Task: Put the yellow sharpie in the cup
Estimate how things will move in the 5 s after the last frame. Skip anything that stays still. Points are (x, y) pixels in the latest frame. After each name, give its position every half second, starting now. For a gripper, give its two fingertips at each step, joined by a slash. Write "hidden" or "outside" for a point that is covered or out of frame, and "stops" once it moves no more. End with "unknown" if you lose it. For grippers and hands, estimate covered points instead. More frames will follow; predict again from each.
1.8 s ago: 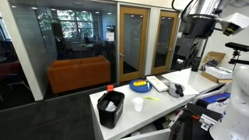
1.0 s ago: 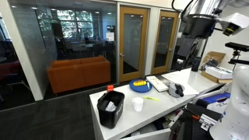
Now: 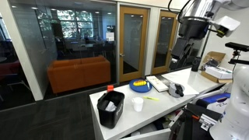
gripper: (178, 65)/(172, 67) (165, 71)/(156, 73) (157, 76)/(150, 79) (155, 71)/(149, 74) (154, 70)/(148, 73) (154, 70)/(148, 73) (150, 75)/(144, 78) (152, 79)/(147, 83) (156, 80)/(151, 84) stops

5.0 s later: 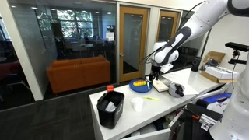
gripper: (156, 80)/(151, 84) (156, 81)/(151, 85) (155, 88)/(152, 94) (154, 92)/(153, 98) (154, 93)/(153, 100) (153, 94)/(153, 100) (153, 95)/(153, 101) (153, 96)/(153, 101) (153, 98)/(153, 100) (153, 99)/(153, 100) (151, 98)/(151, 99)

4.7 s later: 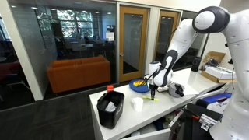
yellow sharpie: (150, 98) (148, 97) (145, 96) (144, 95) (146, 93) (148, 91) (149, 90) (149, 90) (148, 89) (146, 90) (143, 92)
gripper: (152, 98)/(152, 99) (150, 97)/(150, 98) (146, 98)/(146, 99) (145, 95)/(145, 96) (147, 91)/(146, 92) (151, 90)/(151, 91) (151, 90)/(151, 91) (151, 91)/(152, 92) (151, 91)/(151, 91) (148, 91)/(149, 91) (145, 94)/(146, 95)

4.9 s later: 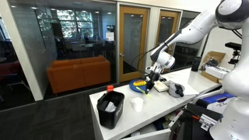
yellow sharpie: (143, 92) (142, 93) (140, 93) (139, 94) (136, 95) (136, 96) (135, 97) (133, 95) (133, 95) (135, 96) (135, 97)
gripper: (146, 93)/(146, 94) (144, 97)/(144, 97) (143, 96)/(143, 97) (141, 96)/(142, 96) (139, 97)/(139, 97) (138, 99)/(138, 99) (137, 98)/(137, 98) (135, 97)/(135, 97) (136, 97)/(136, 97) (137, 97)/(137, 97) (137, 99)/(137, 99)

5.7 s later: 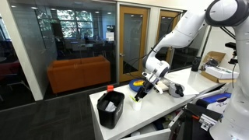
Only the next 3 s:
gripper: (136, 99)/(137, 101) (136, 95)/(137, 99) (137, 91)/(137, 96) (139, 90)/(138, 95) (144, 91)/(141, 95) (150, 90)/(144, 94) (153, 86)/(147, 89)

